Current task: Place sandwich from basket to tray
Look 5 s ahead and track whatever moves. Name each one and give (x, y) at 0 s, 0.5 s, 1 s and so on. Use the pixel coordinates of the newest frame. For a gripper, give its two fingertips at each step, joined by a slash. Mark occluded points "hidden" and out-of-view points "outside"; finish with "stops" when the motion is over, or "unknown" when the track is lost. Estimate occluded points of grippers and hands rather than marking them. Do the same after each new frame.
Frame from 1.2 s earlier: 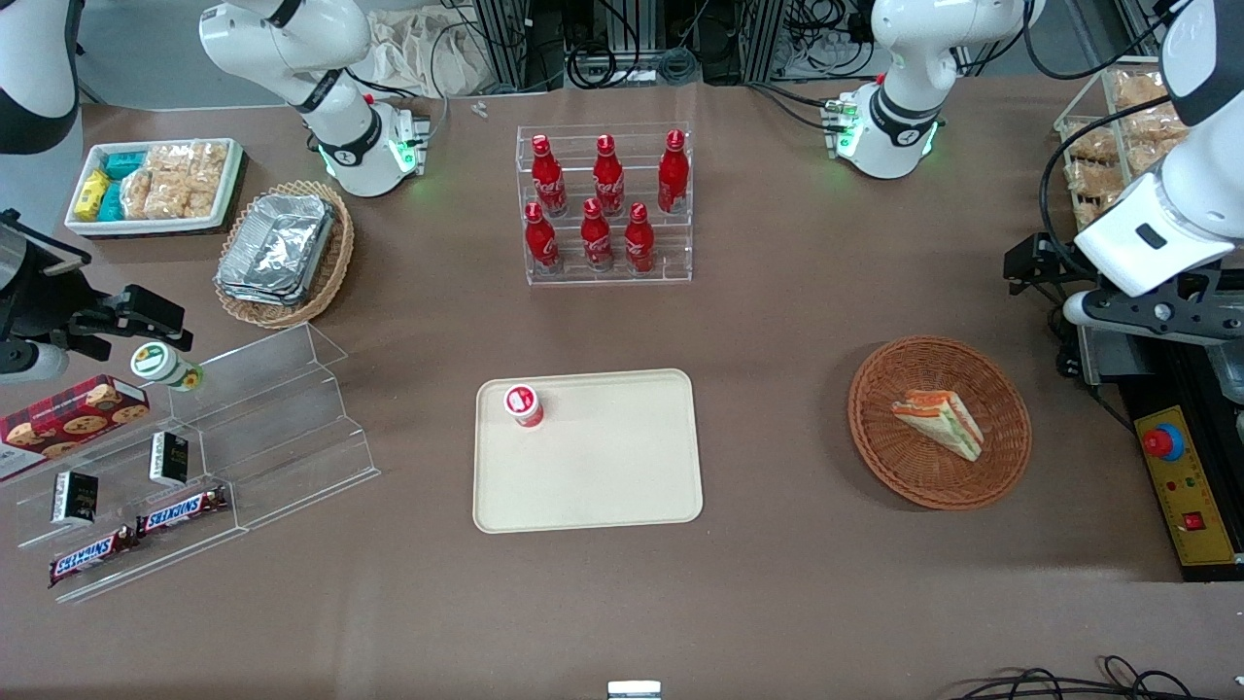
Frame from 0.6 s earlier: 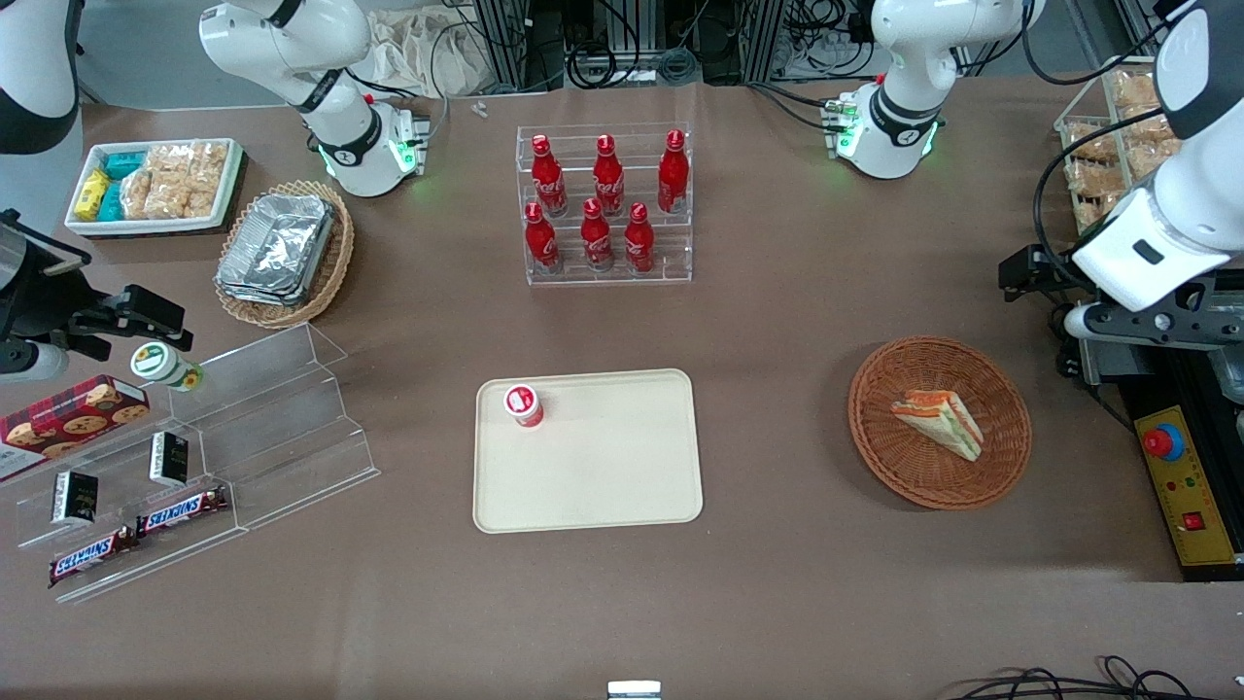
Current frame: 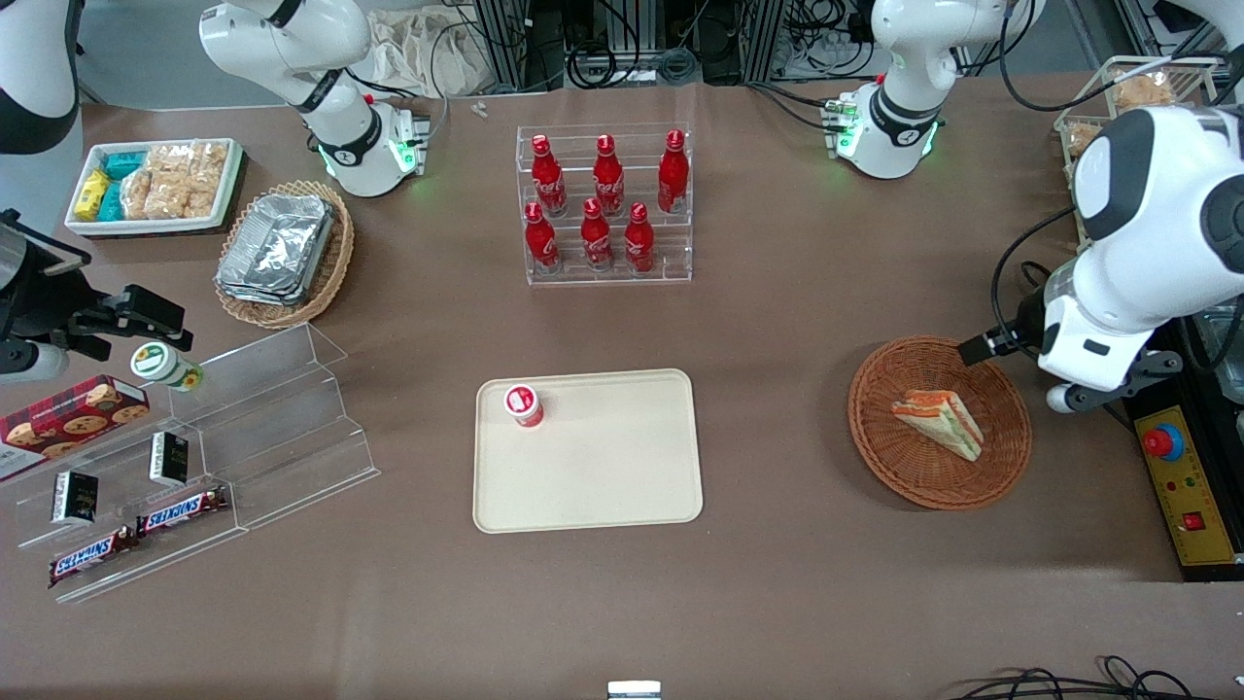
wrapped triangular sandwich: (941, 420) (941, 420) (941, 420) (941, 420) (941, 420) (944, 421) (953, 419) (946, 391) (940, 364) (866, 360) (751, 400)
gripper: (968, 360)/(1030, 336) (963, 408)/(999, 361) (944, 439)/(963, 388) (949, 438)/(967, 387) (940, 437)/(956, 389) (942, 427)/(946, 411) (969, 425)/(972, 415) (1027, 387)/(1034, 378) (1000, 341)/(1013, 338) (860, 326)/(874, 326) (744, 377)/(755, 377)

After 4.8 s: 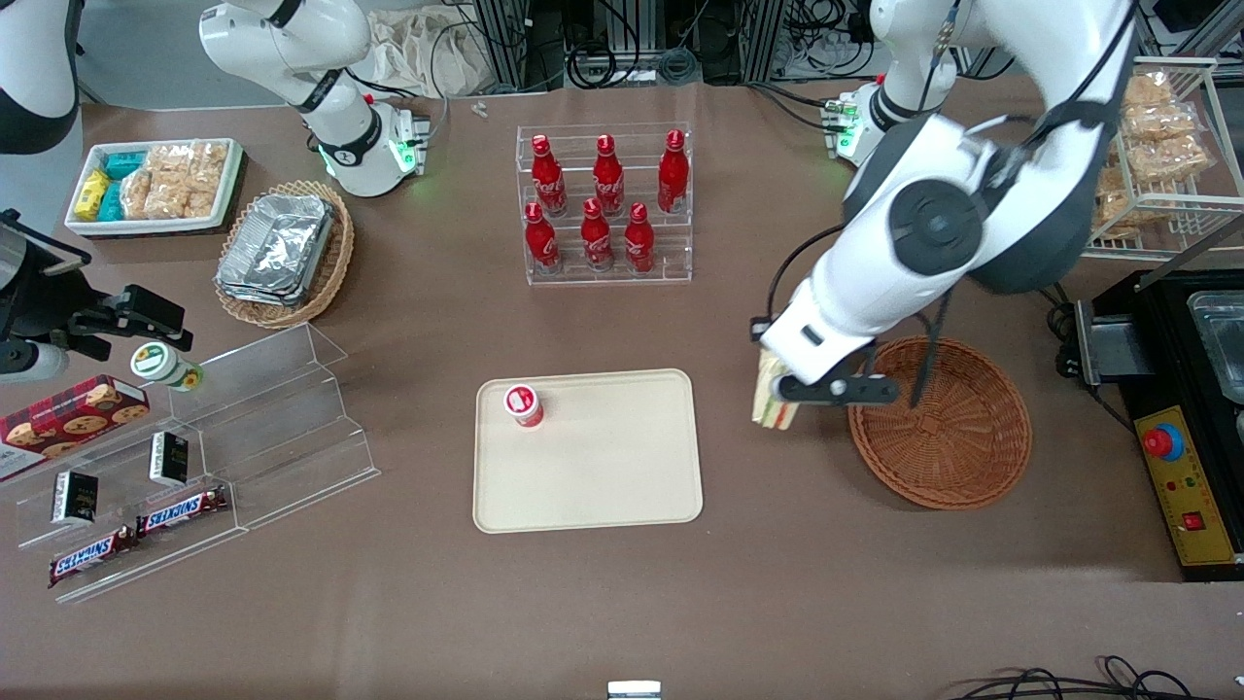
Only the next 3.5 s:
wrapped triangular sandwich: (776, 385) (706, 427) (691, 432) (676, 436) (665, 439) stops
gripper: (775, 355)/(788, 356) (701, 405)/(711, 405) (674, 422)/(683, 422) (658, 426)/(674, 426) (641, 433)/(692, 431) (714, 431)/(776, 418) (822, 386)/(892, 370) (974, 335)/(1056, 327)

